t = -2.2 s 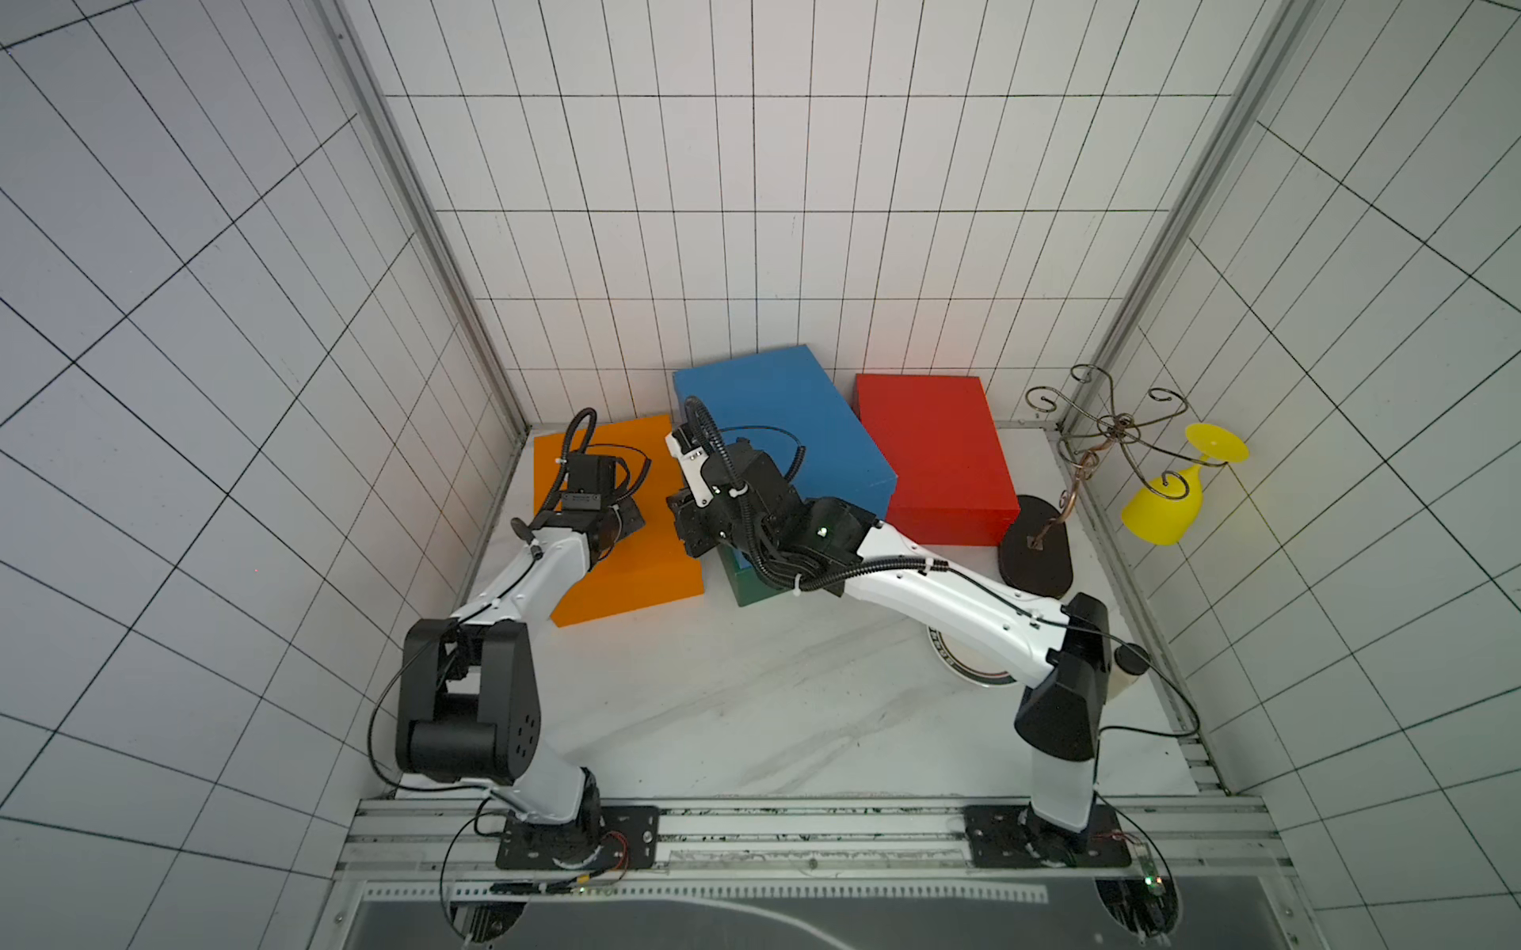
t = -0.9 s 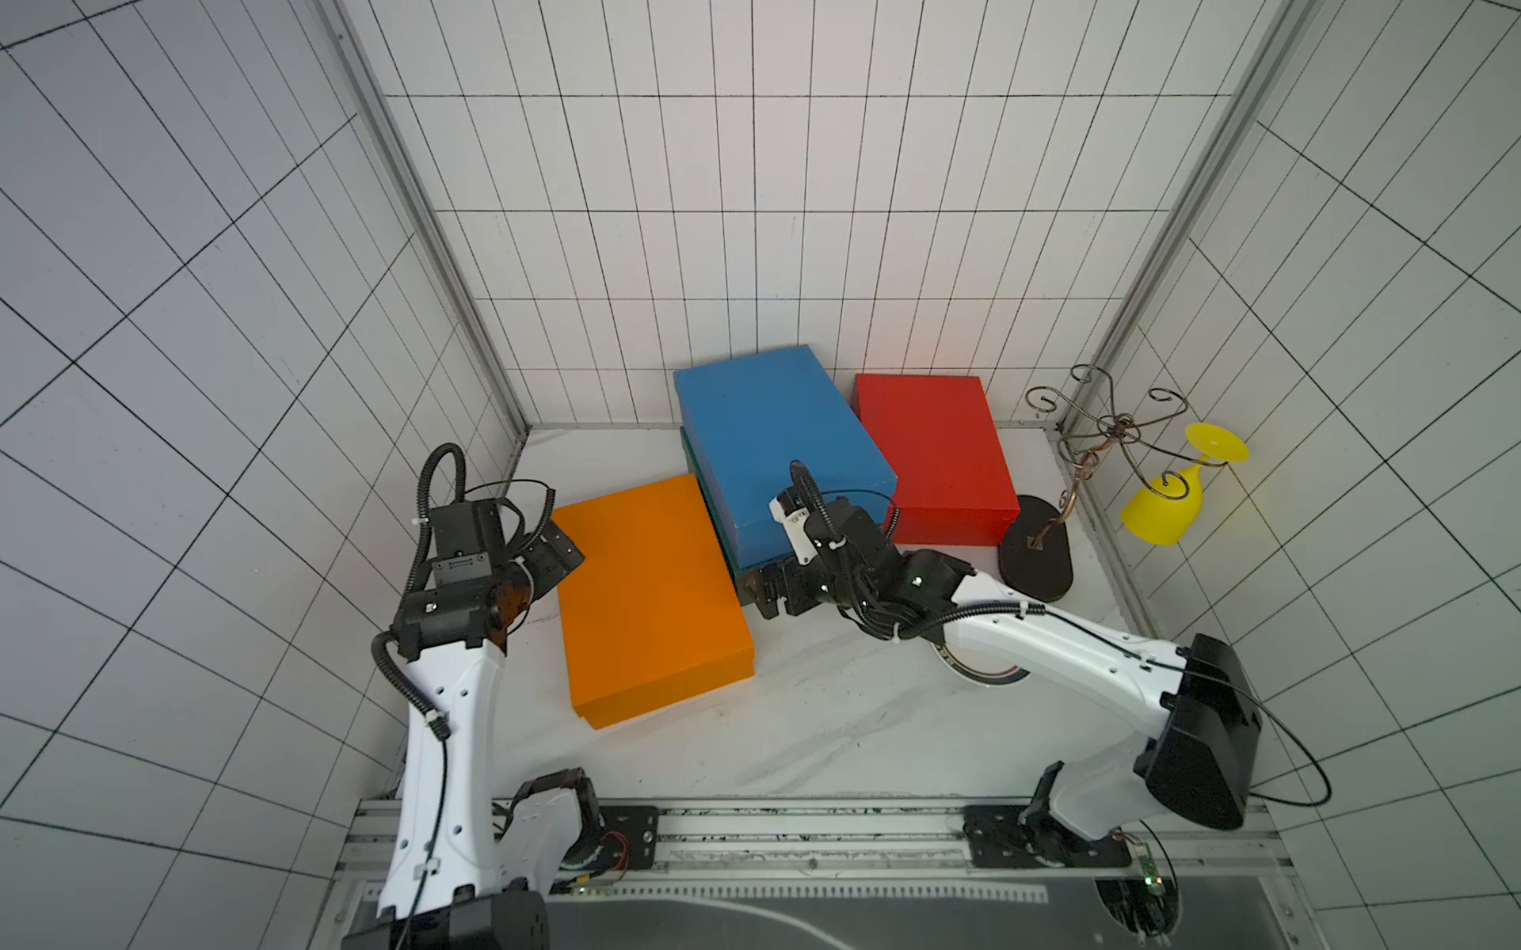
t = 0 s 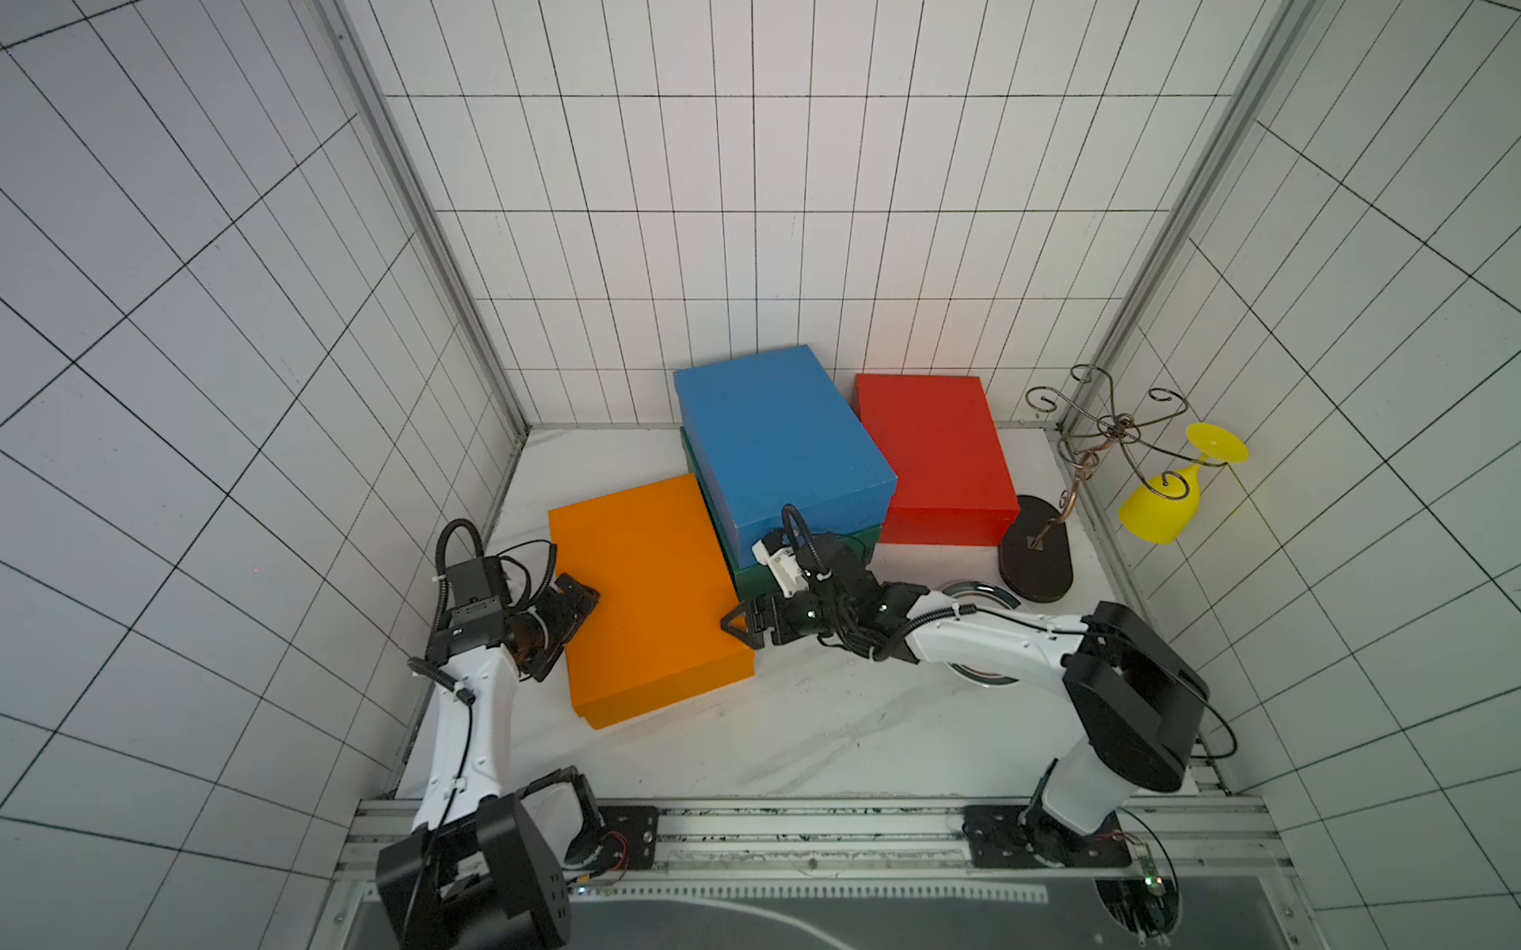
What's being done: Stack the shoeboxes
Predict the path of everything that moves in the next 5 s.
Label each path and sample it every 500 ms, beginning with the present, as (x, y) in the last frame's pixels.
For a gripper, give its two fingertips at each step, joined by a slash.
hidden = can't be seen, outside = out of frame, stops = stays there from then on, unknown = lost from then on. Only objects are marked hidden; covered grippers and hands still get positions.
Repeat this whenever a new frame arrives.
orange shoebox: (649, 596) (649, 596) (641, 590) (633, 576) (618, 544) (599, 500) (614, 456) (678, 403) (744, 375) (778, 380) (789, 382)
robot's left gripper: (562, 644)/(596, 595) (575, 643)/(604, 597) (565, 642)/(594, 600) (549, 616)/(579, 574) (528, 603)/(561, 558) (508, 560)/(535, 512) (541, 522)/(558, 473) (607, 464)/(626, 416) (678, 432)/(703, 389) (698, 381)/(725, 336) (713, 392)/(740, 348)
robot's right gripper: (724, 621)/(760, 612) (709, 638)/(741, 631) (699, 657)/(726, 648) (693, 664)/(718, 654) (684, 634)/(706, 622) (676, 563)/(697, 554) (680, 456)/(700, 448) (743, 386)/(763, 381) (825, 376)/(843, 376) (854, 397)/(879, 404) (870, 391)/(899, 401)

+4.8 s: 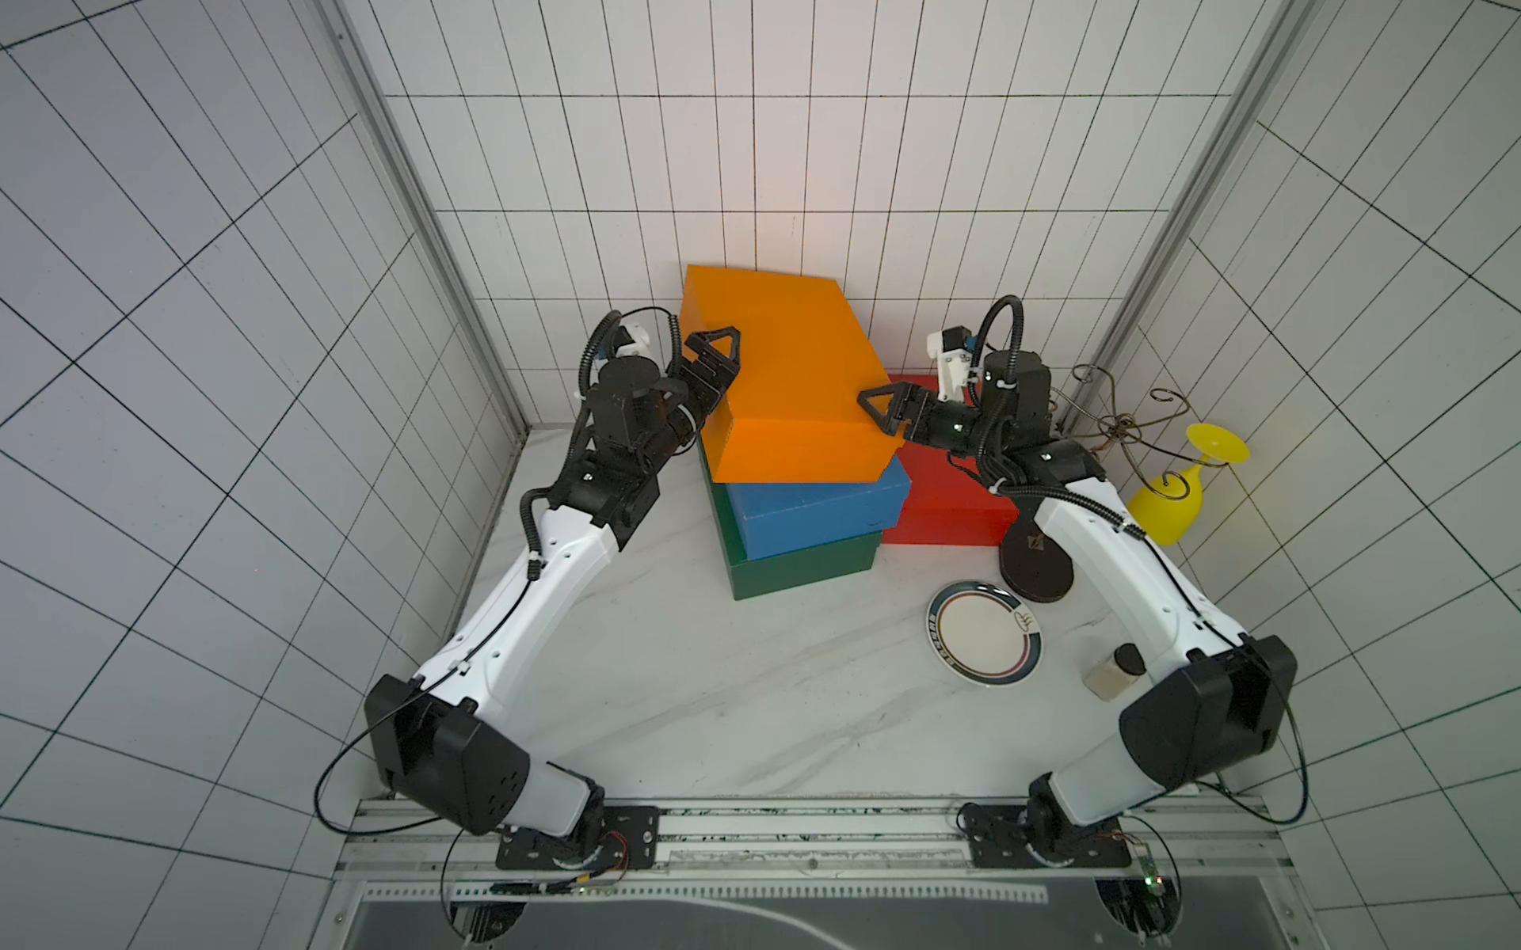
orange shoebox: (787, 378) (791, 386) (796, 394) (796, 394) (796, 394) (789, 394) (767, 389) (760, 387) (748, 387) (737, 389) (718, 400)
blue shoebox: (801, 446) (801, 446) (801, 446) (801, 446) (799, 446) (791, 446) (775, 441) (770, 439) (758, 439) (746, 441) (730, 450)
green shoebox: (789, 496) (789, 496) (789, 496) (789, 496) (789, 496) (781, 494) (763, 489) (758, 487) (749, 487) (743, 489) (729, 498)
robot's left gripper: (710, 377)/(736, 332) (702, 413)/(729, 370) (638, 407)/(656, 372) (638, 462)/(642, 454) (655, 501)/(659, 493) (660, 512)/(663, 505) (644, 515)/(648, 507) (625, 492)/(628, 485) (666, 500)/(669, 493) (668, 522)/(670, 515) (657, 538)/(660, 531)
robot's right gripper: (859, 396)/(889, 406) (881, 383)/(909, 393) (945, 398)/(955, 403) (939, 435)/(940, 436) (908, 469)/(909, 470) (882, 490)/(884, 490) (860, 495)/(862, 495) (881, 496)/(883, 497) (837, 510)/(838, 511) (811, 513)/(813, 513) (808, 523)/(809, 523)

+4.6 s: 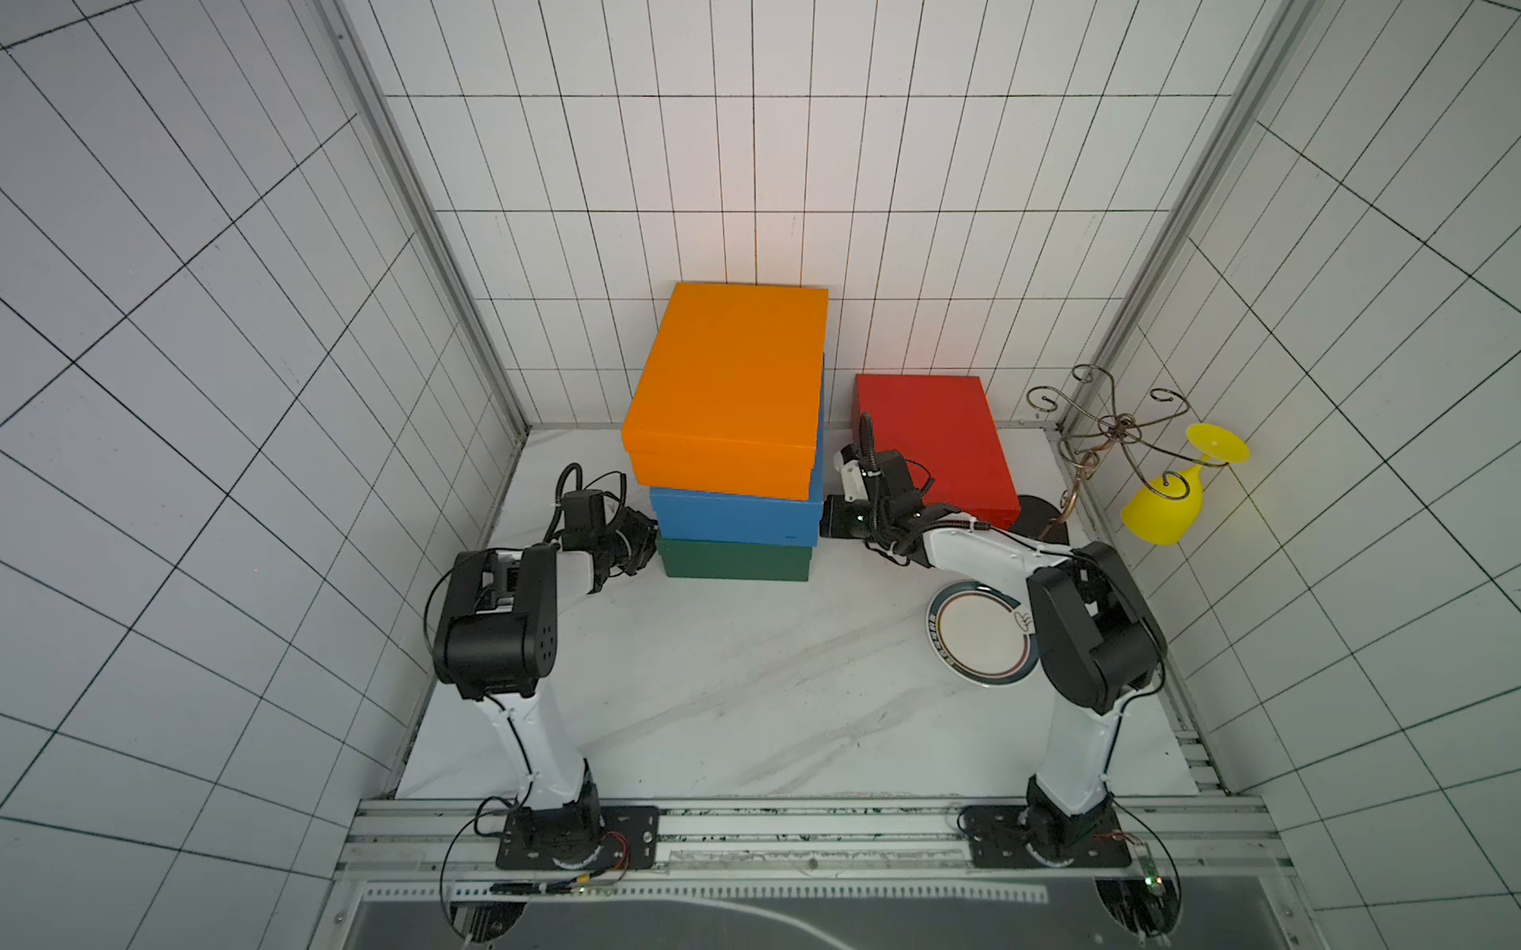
orange shoebox: (734, 389) (712, 404) (689, 418) stops
blue shoebox: (744, 442) (725, 454) (706, 465) (692, 470) stops
green shoebox: (741, 489) (725, 501) (708, 513) (694, 518) stops
robot's left gripper: (666, 532)/(669, 525) (653, 538)/(656, 531) (624, 580)/(628, 569) (571, 558)/(579, 543) (542, 525)/(553, 511) (616, 487)/(628, 479) (785, 493)/(811, 491) (836, 519)/(896, 524) (860, 536)/(919, 542) (926, 519)/(932, 520) (943, 498)/(946, 498)
robot's right gripper: (812, 515)/(813, 515) (804, 524)/(806, 525) (782, 540)/(783, 540) (774, 548)/(775, 547) (836, 503)/(838, 503) (888, 504)/(890, 505) (914, 501)/(940, 506) (936, 499)/(980, 510) (953, 515)/(1004, 530) (974, 527)/(1014, 539) (974, 533)/(1012, 544)

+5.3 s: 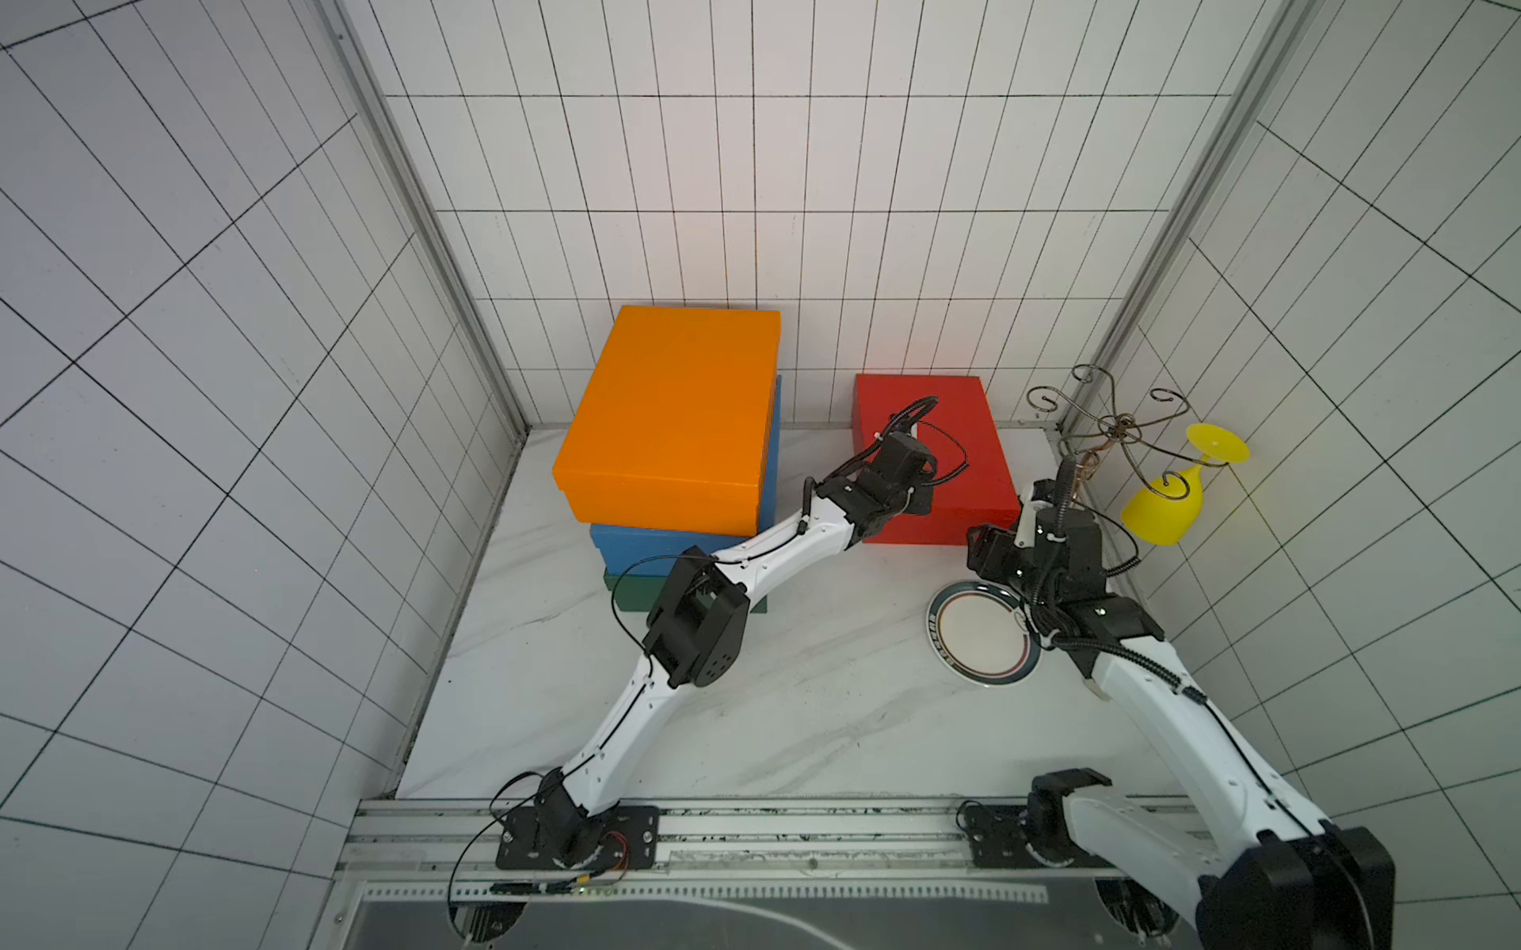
orange shoebox: (677, 420) (677, 420) (676, 420) (672, 420) (668, 420) (668, 420) (666, 419) (660, 418) (655, 418) stops
red shoebox: (932, 458) (932, 458) (932, 458) (932, 458) (932, 458) (930, 458) (917, 461) (896, 469) (881, 482) (867, 498) (863, 509)
robot's left gripper: (917, 480)/(920, 481) (894, 488)/(895, 488) (830, 524)/(832, 524) (819, 502)/(871, 502) (831, 509)/(885, 508) (839, 498)/(892, 495) (843, 500)/(892, 495) (827, 490)/(875, 482) (812, 502)/(861, 493) (791, 532)/(843, 524) (786, 544)/(839, 537)
robot's right gripper: (971, 532)/(1008, 543) (970, 533)/(1007, 544) (971, 532)/(1008, 543) (963, 538)/(1015, 555) (963, 499)/(1018, 516) (981, 486)/(1036, 505) (964, 479)/(1009, 496) (931, 483)/(975, 498) (910, 506)/(954, 518) (897, 537)/(942, 549) (899, 552)/(946, 566)

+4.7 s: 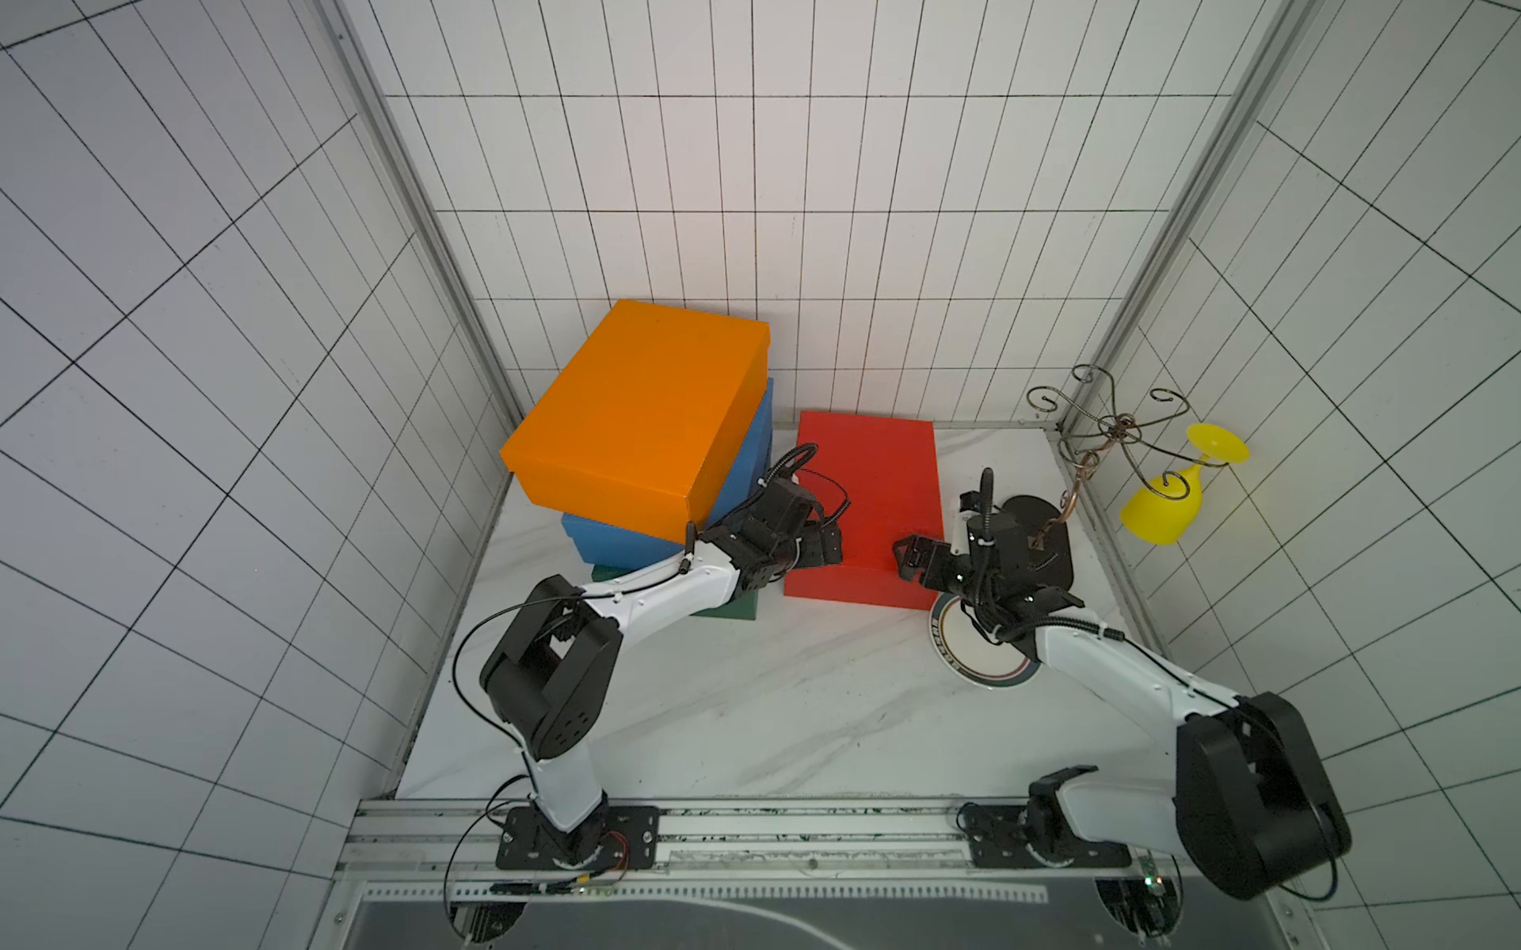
red shoebox: (863, 508) (863, 510) (864, 509) (866, 505) (870, 499) (874, 461) (879, 425) (879, 377) (865, 314) (755, 280) (661, 302)
robot's left gripper: (787, 543)/(839, 535) (787, 539)/(840, 532) (790, 536)/(841, 529) (794, 533)/(843, 522) (797, 523)/(847, 510) (796, 491)/(849, 477) (796, 465)/(854, 453) (791, 425)/(856, 413) (769, 381)/(842, 368) (665, 360)/(745, 337) (547, 391)/(621, 357)
robot's right gripper: (894, 546)/(942, 559) (906, 554)/(951, 570) (895, 545)/(935, 560) (899, 538)/(929, 553) (910, 528)/(937, 542) (917, 493)/(945, 506) (926, 469)/(955, 480) (935, 429)/(965, 439) (933, 375)/(964, 382) (851, 348)/(881, 350) (736, 393)/(767, 391)

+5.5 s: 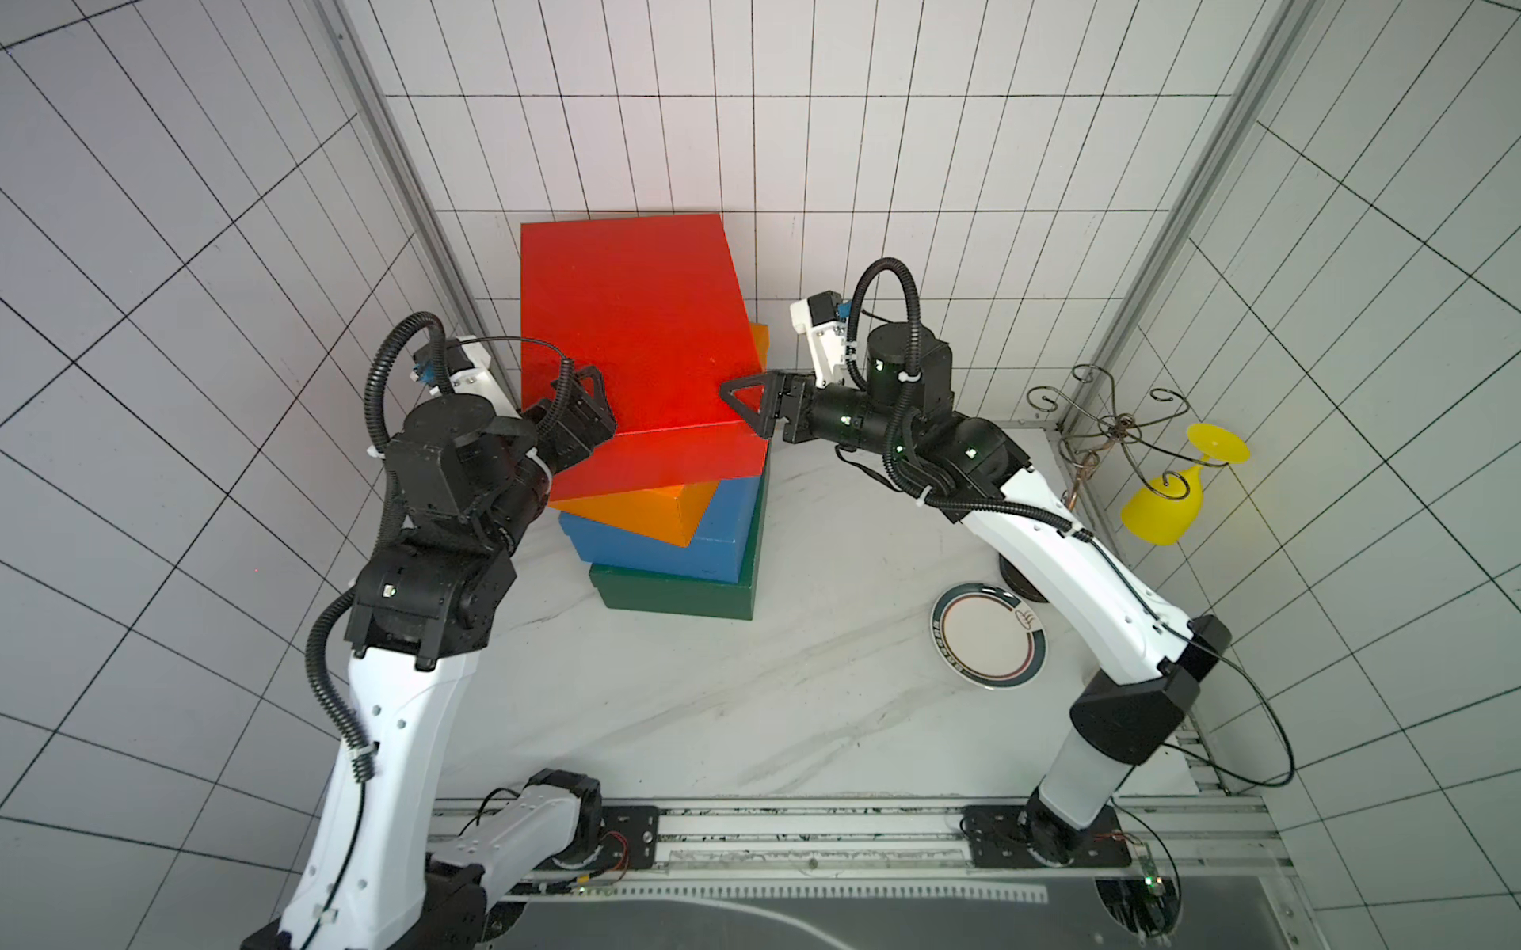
orange shoebox: (642, 423) (642, 423) (642, 423) (642, 423) (642, 423) (650, 421) (662, 420) (665, 420) (694, 420) (721, 422) (750, 432)
blue shoebox: (675, 470) (675, 470) (675, 470) (675, 470) (675, 470) (675, 470) (676, 470) (677, 470) (702, 470) (725, 472) (752, 484)
green shoebox: (684, 522) (684, 522) (684, 522) (684, 522) (684, 522) (684, 522) (684, 522) (684, 522) (707, 521) (730, 522) (755, 534)
red shoebox: (642, 359) (637, 368) (627, 370) (627, 370) (627, 370) (646, 368) (668, 366) (675, 366) (702, 364) (736, 365) (775, 379)
robot's left gripper: (536, 410)/(598, 373) (523, 410)/(576, 370) (476, 392)/(510, 346) (450, 404)/(454, 376) (465, 437)/(465, 428) (550, 472)/(551, 465) (577, 491)/(579, 485) (581, 543)/(583, 534) (633, 561)/(636, 553) (658, 568)/(662, 560) (679, 571)/(683, 564)
robot's right gripper: (720, 391)/(753, 389) (707, 392)/(748, 387) (738, 365)/(776, 363) (825, 365)/(847, 367) (829, 445)/(830, 445) (815, 497)/(816, 497) (814, 502)/(815, 502) (807, 518)/(809, 519) (800, 534)/(801, 534) (807, 557)/(809, 558) (826, 575)/(827, 575)

